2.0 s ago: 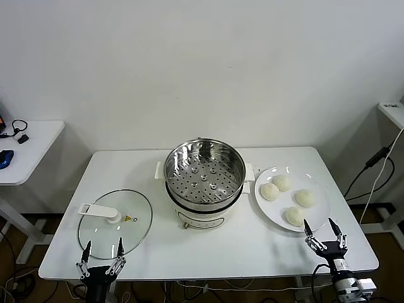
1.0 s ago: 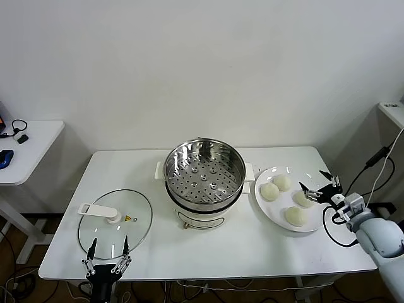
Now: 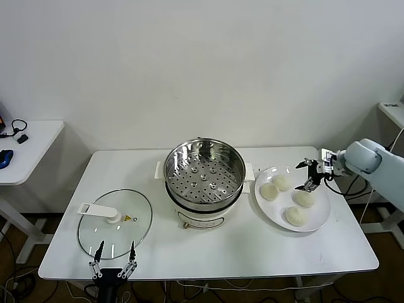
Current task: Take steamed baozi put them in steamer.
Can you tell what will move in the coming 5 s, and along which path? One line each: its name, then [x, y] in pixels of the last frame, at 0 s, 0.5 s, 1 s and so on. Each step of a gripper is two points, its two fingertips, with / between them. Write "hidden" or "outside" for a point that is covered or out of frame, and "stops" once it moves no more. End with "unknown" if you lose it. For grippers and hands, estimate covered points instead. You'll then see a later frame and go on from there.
white baozi: [282, 183] [282, 183] [282, 183] [282, 183] [282, 183] [282, 183] [282, 179] [285, 168] [264, 144] [218, 140] [213, 147]
robot's left gripper: [104, 241]/[133, 241] [102, 244]/[131, 244] [101, 246]/[130, 246] [99, 246]/[129, 247] [100, 247]/[129, 248] [100, 248]/[129, 249] [98, 248]/[127, 249] [99, 249]/[128, 250] [101, 248]/[131, 250] [98, 247]/[128, 248] [98, 246]/[128, 247]
robot's right gripper: [296, 168]/[297, 188] [290, 162]/[294, 181] [285, 167]/[290, 185] [280, 171]/[285, 188] [282, 174]/[286, 192] [281, 175]/[285, 190] [282, 172]/[286, 186] [278, 155]/[285, 170] [246, 132]/[261, 144] [202, 138]/[220, 146] [195, 153]/[212, 159]

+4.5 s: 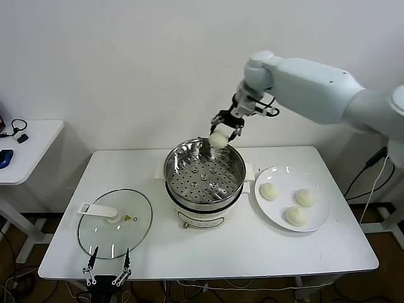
white baozi: [218, 140] [213, 147] [208, 153] [203, 160] stops
robot's right gripper: [202, 138]/[220, 146] [195, 153]/[212, 159] [194, 156]/[211, 162] [195, 155]/[212, 161] [193, 152]/[213, 160] [195, 144]/[216, 154] [216, 137]/[237, 149] [239, 143]/[257, 161] [266, 156]/[274, 176] [274, 170]/[280, 189] [273, 178]/[278, 196]

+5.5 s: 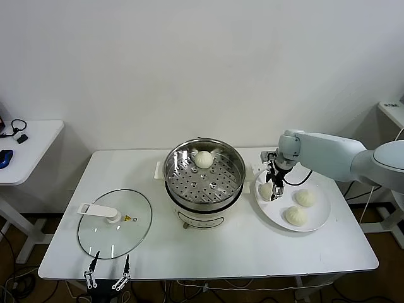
white baozi: [270, 191] [270, 191] [270, 191] [275, 175] [263, 153] [222, 151] [204, 159] [191, 170] [187, 174] stops
robot's right gripper: [267, 181]/[270, 199] [267, 181]/[270, 198] [268, 183]/[271, 195] [274, 165]/[278, 178] [255, 144]/[260, 158] [213, 142]/[217, 157] [190, 159]/[195, 173] [185, 164]/[190, 178] [182, 166]/[187, 179] [182, 164]/[188, 182] [187, 158]/[194, 178]

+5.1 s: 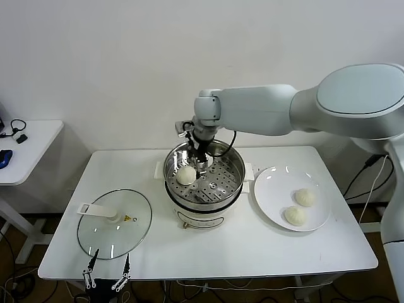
white baozi: [295, 216] [295, 216] [295, 216] [295, 216] [295, 216] [295, 216] [295, 216] [295, 215] [294, 214] [282, 194] [262, 167]
robot's right gripper: [191, 156]/[198, 176] [226, 146]/[235, 166] [267, 158]/[278, 178] [290, 180]/[300, 202] [296, 198]/[305, 220] [295, 202]/[304, 223] [293, 202]/[301, 223] [293, 205]/[299, 222] [294, 205]/[299, 219] [289, 181]/[297, 195] [258, 154]/[271, 165]

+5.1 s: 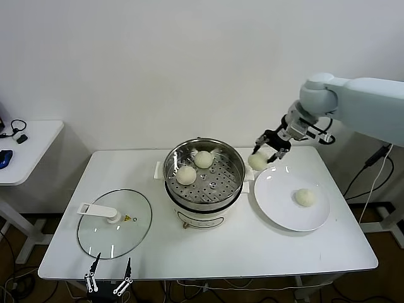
white baozi: [258, 162] [225, 167] [209, 182] [205, 191] [203, 193] stops
robot's right gripper: [250, 153]/[264, 162] [215, 161]/[229, 166] [199, 179]/[214, 181] [197, 189]/[212, 190] [192, 190]/[213, 192] [205, 179]/[230, 183] [254, 153]/[278, 166] [297, 155]/[313, 174] [305, 171]/[318, 190] [306, 181]/[317, 200] [306, 186]/[315, 205]

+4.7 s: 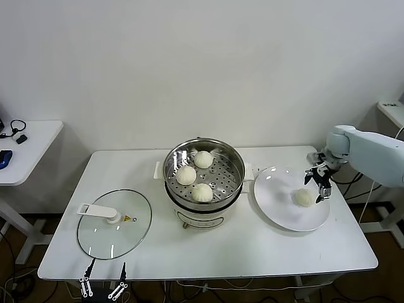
white baozi: [305, 198] [305, 198] [305, 198] [303, 193] [301, 189] [285, 173] [256, 157] [233, 160] [224, 170] [222, 175] [222, 175]
robot's right gripper: [306, 183]/[316, 202] [305, 187]/[314, 206] [302, 186]/[311, 204] [301, 188]/[309, 203] [300, 183]/[307, 198] [285, 164]/[292, 179] [255, 145]/[262, 162] [231, 148]/[237, 165] [222, 160]/[228, 177] [221, 165]/[227, 181] [219, 164]/[226, 183]

